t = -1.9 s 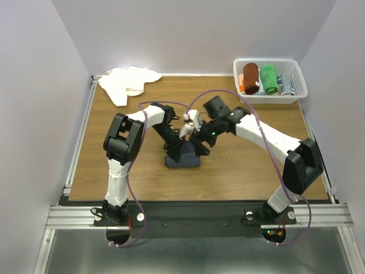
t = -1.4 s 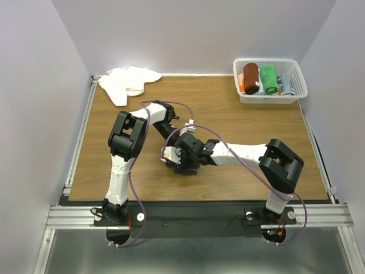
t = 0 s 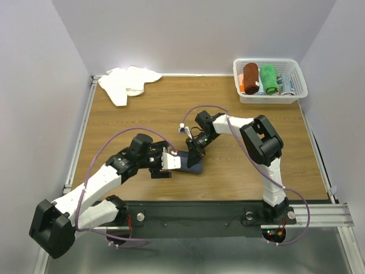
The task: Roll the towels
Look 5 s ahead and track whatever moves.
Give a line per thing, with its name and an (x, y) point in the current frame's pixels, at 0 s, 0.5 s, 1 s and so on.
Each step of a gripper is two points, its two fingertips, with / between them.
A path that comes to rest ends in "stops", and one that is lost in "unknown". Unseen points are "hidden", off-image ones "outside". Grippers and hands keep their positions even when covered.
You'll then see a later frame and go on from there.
dark blue towel: (186, 162) (186, 163) (187, 167) (188, 169) (188, 164) (188, 161) (187, 160) (187, 160) (187, 159) (187, 157) (207, 131)
robot's left gripper: (167, 150)/(168, 169) (182, 159)/(179, 176) (182, 165)/(181, 169) (183, 170)/(182, 174) (184, 161)/(184, 164) (184, 158)/(184, 160) (184, 158)/(184, 159) (184, 157)/(184, 159) (183, 155)/(183, 158) (161, 133)/(163, 143) (158, 114)/(163, 128)
robot's right gripper: (187, 167)/(188, 166) (188, 169)/(189, 169) (190, 169)/(190, 169) (200, 132)/(205, 127) (215, 136)/(220, 125) (194, 162)/(198, 146) (187, 167)/(190, 148) (188, 171)/(190, 153) (188, 163)/(189, 155) (190, 161)/(192, 154) (210, 129)/(214, 126)

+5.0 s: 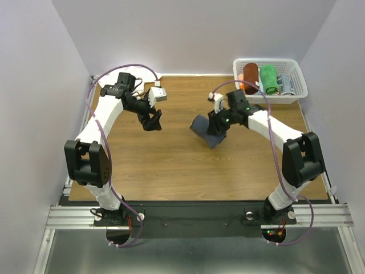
dark blue towel: (208, 131) (279, 75) (288, 75) (291, 76) (283, 80) stops
white towel: (126, 82) (126, 82) (126, 82) (126, 82) (126, 82) (126, 82) (126, 82) (130, 83) (148, 89) (178, 121) (196, 147)
robot's left gripper: (157, 114)/(162, 128) (165, 118)/(170, 132) (165, 125)/(170, 138) (165, 128)/(170, 141) (164, 130)/(170, 142) (155, 117)/(165, 128) (123, 86)/(139, 91) (120, 98)/(130, 100) (146, 85)/(146, 85) (187, 112)/(187, 112) (182, 169)/(182, 169)
robot's right gripper: (208, 133)/(212, 129) (277, 77)/(283, 77) (299, 73)/(306, 73) (289, 78)/(295, 78) (276, 82)/(286, 83) (276, 75)/(293, 78) (281, 60)/(300, 61) (258, 93)/(274, 94) (255, 92)/(268, 93) (249, 102)/(260, 102) (231, 119)/(239, 117)

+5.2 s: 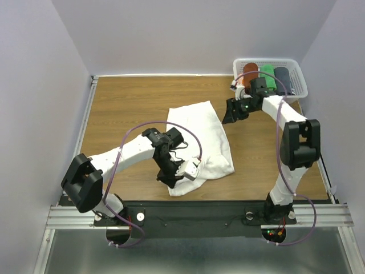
white towel: (197, 148) (197, 147) (196, 146) (189, 148) (189, 150) (192, 150) (196, 150) (194, 151) (193, 153) (199, 153) (191, 154)
robot's left gripper: (173, 187)/(173, 187) (164, 179)/(164, 179) (132, 127)/(132, 127) (114, 138)/(114, 138) (109, 113)/(111, 126) (167, 124)/(167, 136) (172, 137)/(171, 147) (167, 147)/(166, 149) (152, 154)/(152, 155) (132, 179)/(132, 179) (115, 155)/(115, 163)
robot's right gripper: (222, 123)/(229, 120) (213, 129)/(214, 129) (231, 157)/(231, 157) (217, 156)/(217, 156) (217, 157)/(221, 151) (212, 144)/(217, 140) (212, 139)/(217, 135) (213, 138)/(218, 135) (216, 137)/(221, 135) (230, 137)/(234, 135) (231, 144)/(236, 141)

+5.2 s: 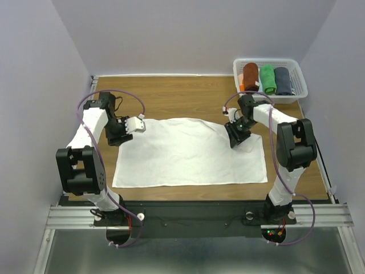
white towel: (189, 154) (189, 154) (188, 154) (187, 153) (184, 150) (184, 149) (183, 142) (182, 136) stops
robot's left gripper: (119, 136)/(120, 146) (130, 140)/(133, 148) (130, 147)/(132, 151) (123, 151)/(123, 151) (119, 142)/(122, 145) (120, 137)/(124, 141) (125, 133)/(127, 133) (120, 128)/(123, 130) (119, 152)/(119, 152) (116, 152)/(116, 152) (108, 152)/(108, 152)
robot's right gripper: (231, 147)/(237, 144) (243, 152)/(249, 146) (249, 151)/(250, 150) (249, 128)/(249, 128) (245, 118)/(255, 113) (242, 130)/(248, 126) (238, 141)/(244, 138) (240, 137)/(248, 132) (246, 157)/(248, 155) (250, 161)/(253, 159) (256, 159)/(258, 158)

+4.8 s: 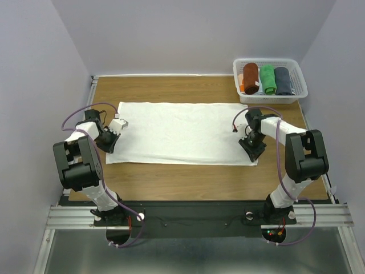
white towel: (182, 134) (181, 135) (180, 136) (184, 137) (194, 141) (195, 141) (193, 142) (184, 146) stops
robot's left gripper: (112, 152)/(112, 152) (109, 154)/(109, 154) (106, 156)/(107, 156) (107, 168)/(107, 168) (105, 169)/(105, 170) (122, 161)/(123, 162) (127, 167)/(127, 168) (113, 165)/(115, 168) (100, 96)/(115, 107) (102, 85)/(117, 96) (106, 92)/(118, 102)
robot's right gripper: (254, 161)/(257, 159) (251, 161)/(254, 158) (252, 159)/(255, 156) (260, 166)/(262, 164) (268, 167)/(271, 164) (257, 151)/(261, 146) (257, 164)/(260, 161) (245, 173)/(250, 166) (255, 111)/(262, 108) (251, 117)/(256, 113) (249, 118)/(255, 114)

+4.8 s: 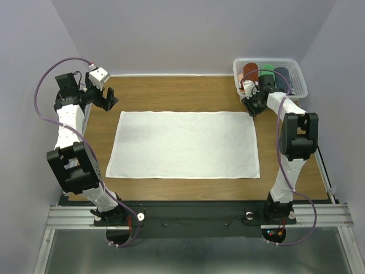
white towel: (184, 146) (184, 146) (184, 146) (184, 146) (184, 146) (184, 146) (182, 147) (180, 149) (179, 151) stops
robot's left gripper: (105, 89)/(118, 99) (106, 94)/(117, 102) (117, 104)/(127, 110) (119, 110)/(125, 113) (120, 111)/(125, 113) (123, 112)/(123, 113) (113, 106)/(113, 106) (106, 132)/(106, 132) (110, 151)/(110, 152) (107, 140)/(107, 140) (108, 139)/(108, 139)
robot's right gripper: (250, 115)/(256, 111) (251, 115)/(253, 113) (251, 114)/(251, 114) (251, 114)/(251, 113) (248, 115)/(251, 112) (249, 114)/(249, 114) (253, 107)/(253, 107) (258, 122)/(258, 122) (242, 135)/(245, 131) (236, 131)/(242, 128) (237, 129)/(245, 125)

